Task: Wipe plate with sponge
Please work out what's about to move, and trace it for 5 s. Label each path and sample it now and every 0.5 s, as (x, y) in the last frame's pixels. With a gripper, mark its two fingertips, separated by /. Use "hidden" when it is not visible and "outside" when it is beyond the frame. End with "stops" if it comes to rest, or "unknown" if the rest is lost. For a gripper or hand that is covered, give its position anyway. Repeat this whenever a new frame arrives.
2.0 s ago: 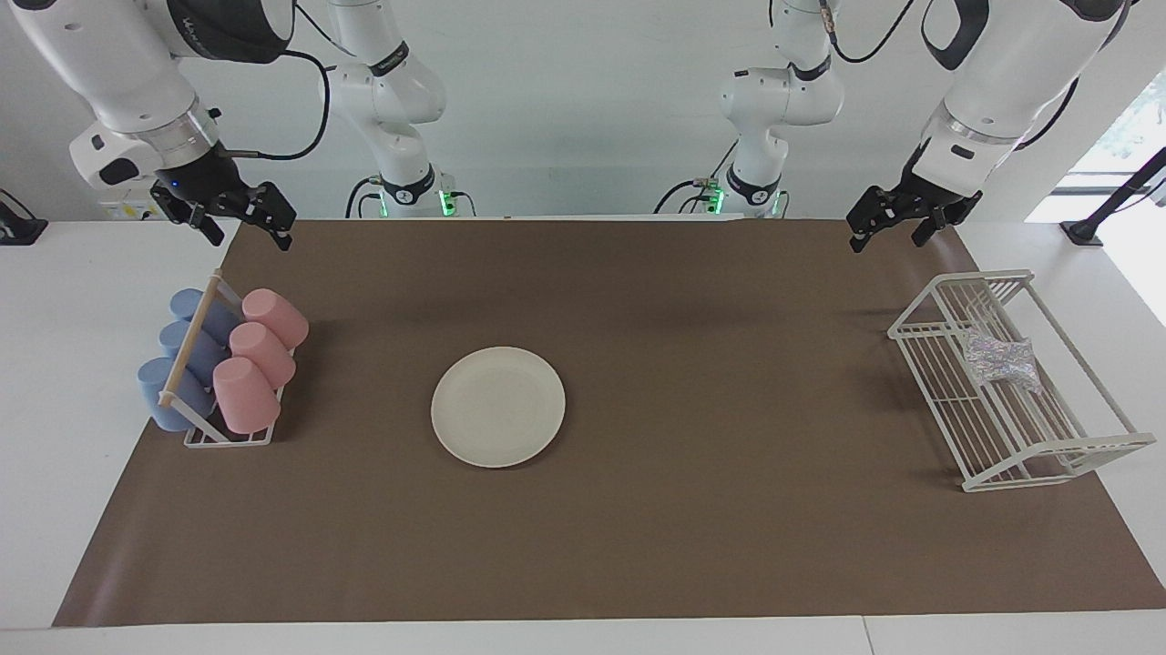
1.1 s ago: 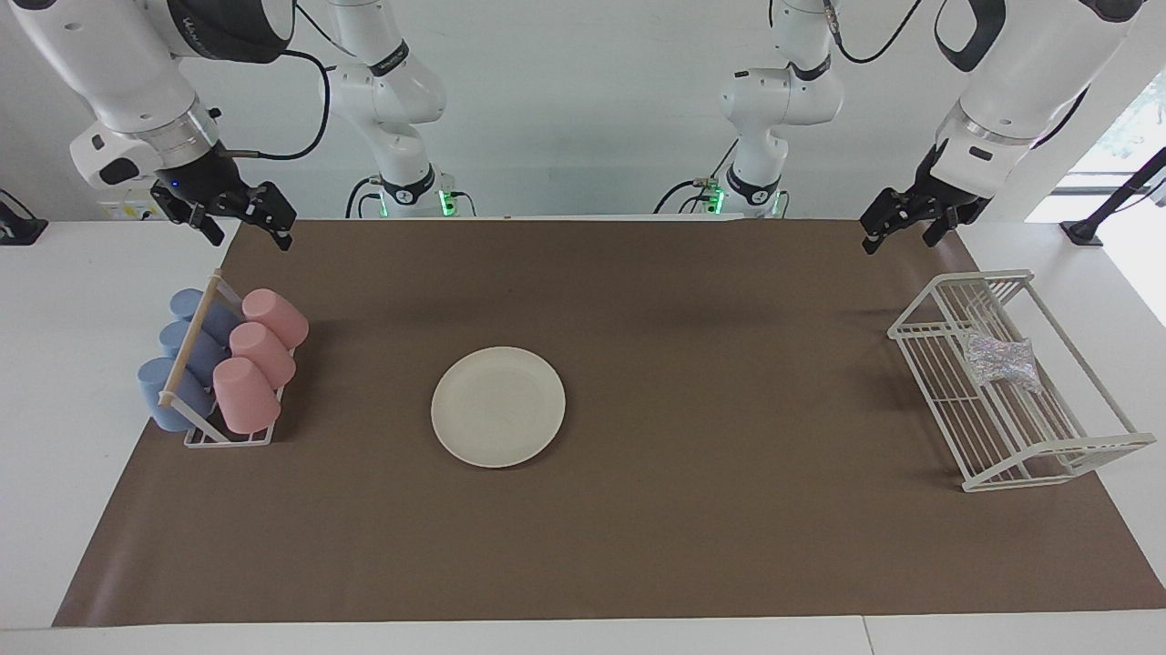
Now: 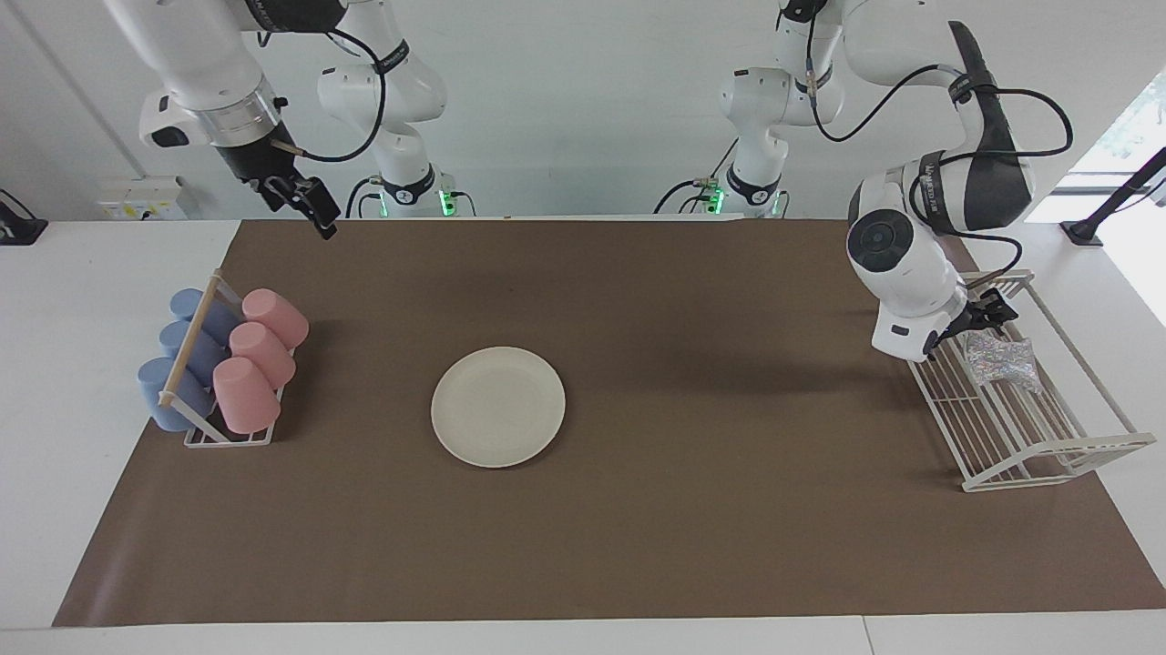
silver mesh sponge: (1000, 360) (1000, 360) (1007, 360) (1017, 359) (921, 308) (882, 283) (756, 260) (687, 242) (633, 226) (613, 217) (612, 217)
robot's left gripper: (941, 356)/(1003, 332) (961, 367)/(1021, 343) (988, 361)/(996, 358) (1002, 348)/(1005, 347) (916, 290)/(918, 289) (848, 232)/(850, 232) (762, 242)/(763, 242) (661, 223)/(661, 223) (642, 217)/(642, 218) (634, 208)/(634, 209) (633, 208)/(633, 209)
robot's right gripper: (289, 202)/(337, 232) (352, 185)/(374, 229) (371, 181)/(376, 229) (370, 181)/(374, 230) (380, 178)/(381, 227) (375, 176)/(374, 225) (398, 172)/(394, 222) (483, 174)/(473, 219) (550, 183)/(544, 222) (576, 196)/(575, 231) (586, 194)/(587, 227)

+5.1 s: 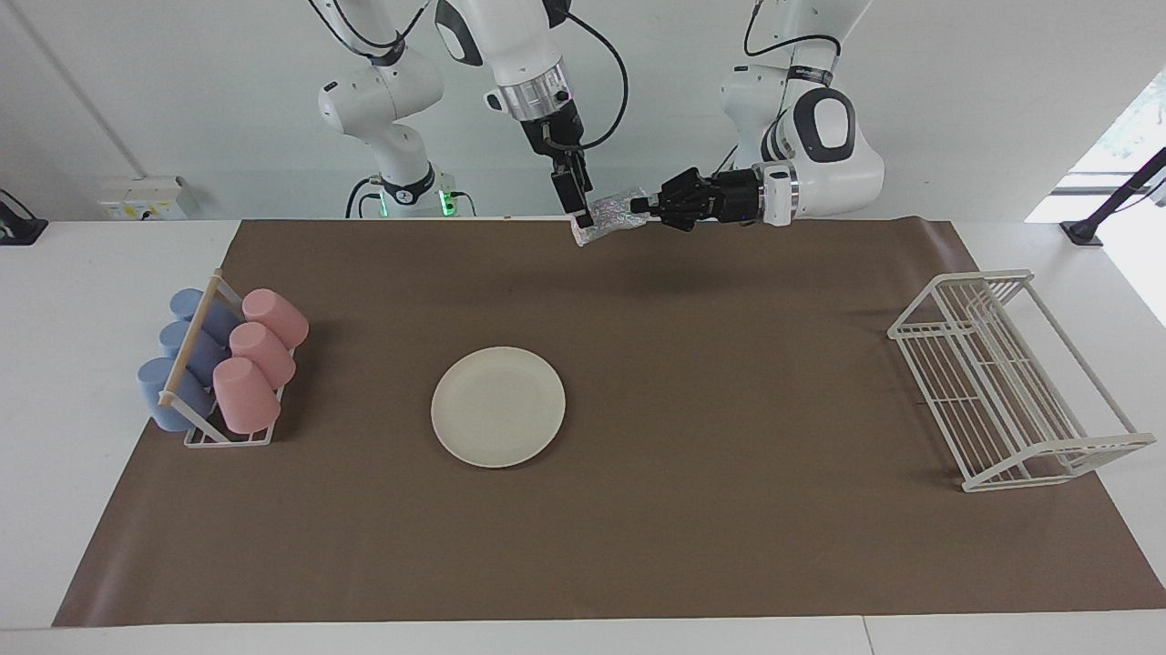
silver mesh sponge: (612, 217) (612, 216) (614, 215) (596, 242) (571, 280) (561, 350) (532, 380) (525, 384) (492, 394) (528, 383) (514, 392)
robot's left gripper: (633, 208)/(633, 209) (633, 208)/(633, 209) (632, 207)/(632, 209) (633, 203)/(633, 212) (646, 186)/(643, 217) (654, 201)/(662, 231) (704, 236)/(725, 255) (763, 257)/(793, 268) (785, 269)/(823, 274) stops
robot's right gripper: (590, 192)/(592, 225) (597, 198)/(601, 228) (604, 215)/(606, 221) (605, 217)/(605, 220) (575, 244)/(575, 247) (551, 347)/(551, 350) (518, 379)/(519, 382) (513, 384)/(513, 387) (462, 399)/(463, 402) (510, 387)/(511, 390) (513, 390)/(514, 393)

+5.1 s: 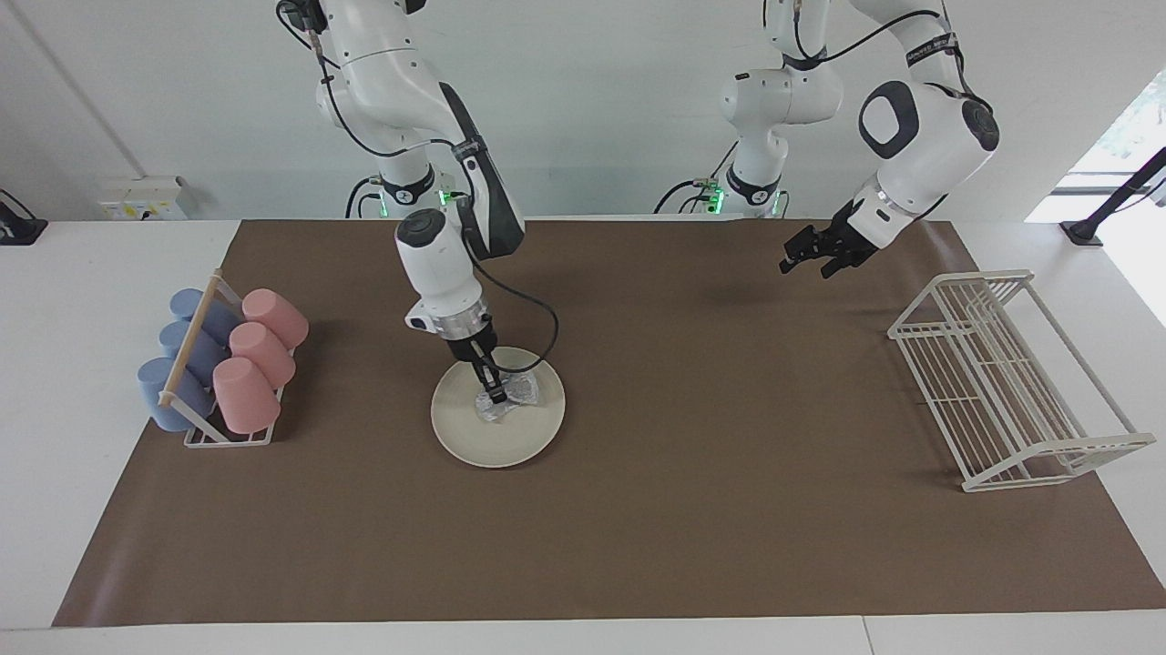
silver mesh sponge: (507, 395) (491, 392) (528, 378) (537, 354) (548, 281) (557, 206) stops
robot's left gripper: (784, 271)/(822, 275) (785, 272)/(823, 276) (785, 272)/(823, 277) (787, 276)/(826, 279) (742, 270)/(768, 277) (682, 244)/(703, 258) (653, 218)/(666, 236) (602, 183)/(617, 207) (568, 191)/(586, 214) (564, 196)/(569, 203) (566, 199)/(567, 200)
robot's right gripper: (496, 395)/(497, 398) (468, 400)/(469, 403) (518, 381)/(519, 384) (528, 369)/(529, 373) (538, 287)/(540, 291) (550, 210)/(551, 213) (548, 212)/(549, 215) (547, 212)/(548, 216) (545, 213)/(545, 217) stops

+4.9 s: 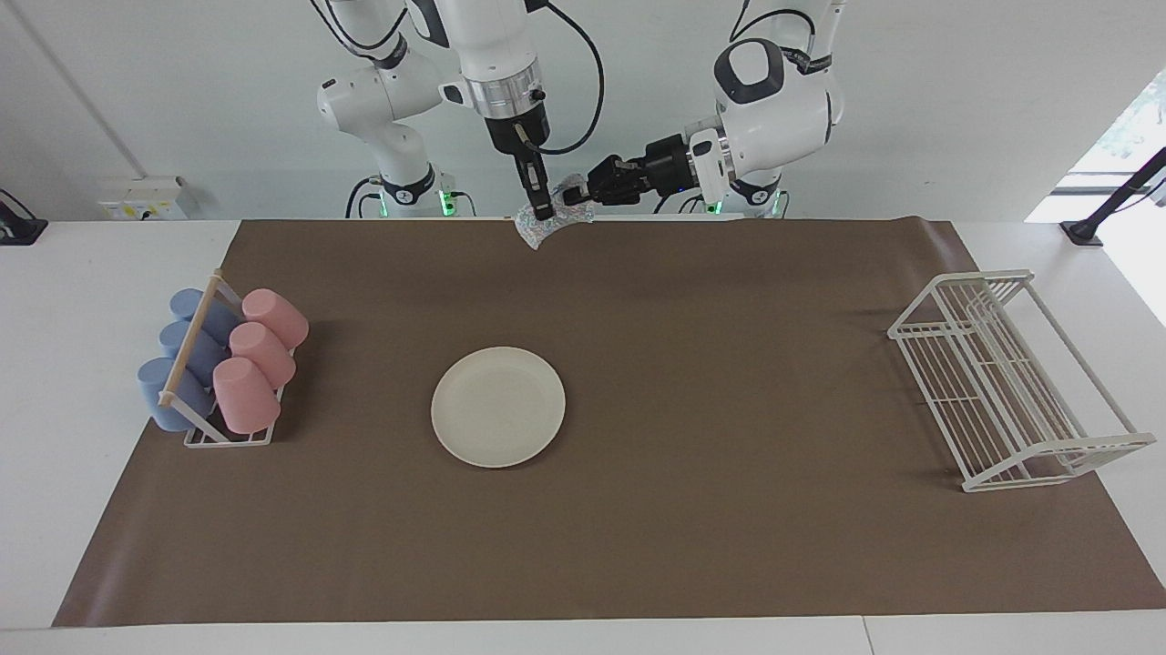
silver mesh sponge: (554, 213) (574, 223) (641, 259) (709, 260) (747, 257) (836, 277) (960, 282) (1016, 293) (1014, 320) (1000, 336) (998, 338)
robot's left gripper: (566, 199)/(567, 200) (587, 212)/(587, 212) (656, 254)/(657, 255) (723, 247)/(724, 247) (749, 243)/(751, 243) (835, 259)/(838, 259) (951, 260)/(955, 259) (1006, 279)/(1009, 277) (990, 316)/(992, 313) (981, 330)/(984, 328) (967, 350)/(1005, 316)
robot's right gripper: (541, 212)/(543, 222) (483, 201)/(502, 235) (337, 215)/(376, 241) (271, 243)/(329, 249) (209, 266)/(279, 265) (210, 261)/(279, 260) (206, 257)/(274, 258) (200, 244)/(269, 245) stops

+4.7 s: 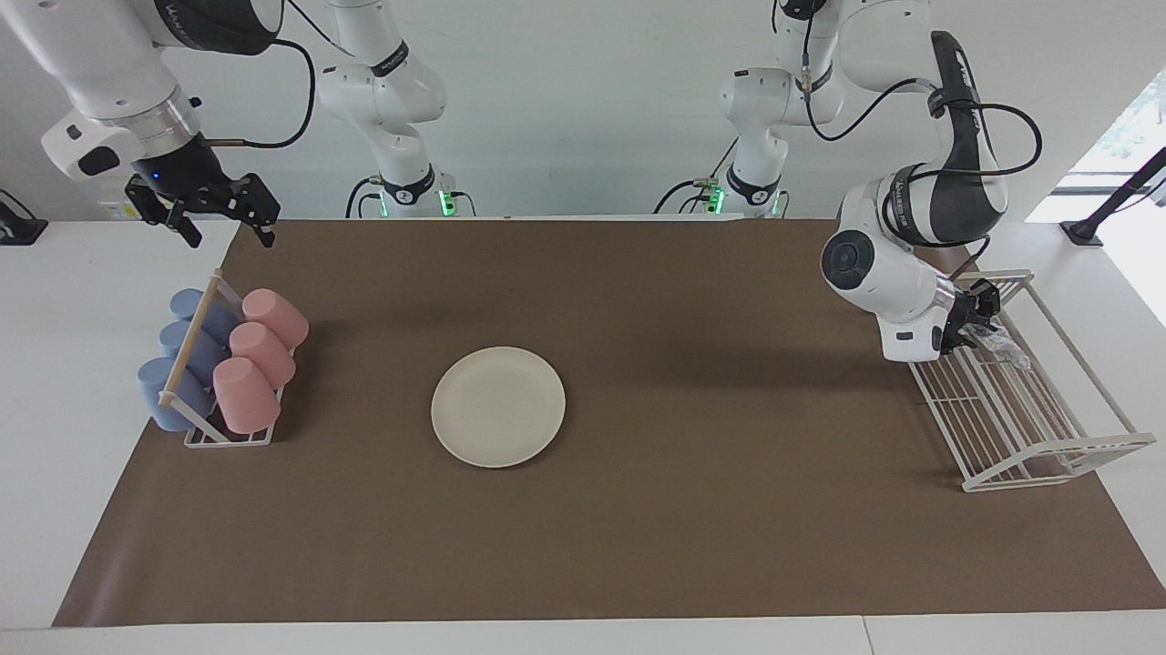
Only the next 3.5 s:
robot's left gripper: (976, 340)/(990, 328) (960, 353)/(1007, 312) (959, 355)/(1006, 314) (990, 373)/(1037, 331) (981, 375)/(1026, 333) (953, 373)/(992, 332) (922, 314)/(964, 285) (881, 235)/(934, 222)

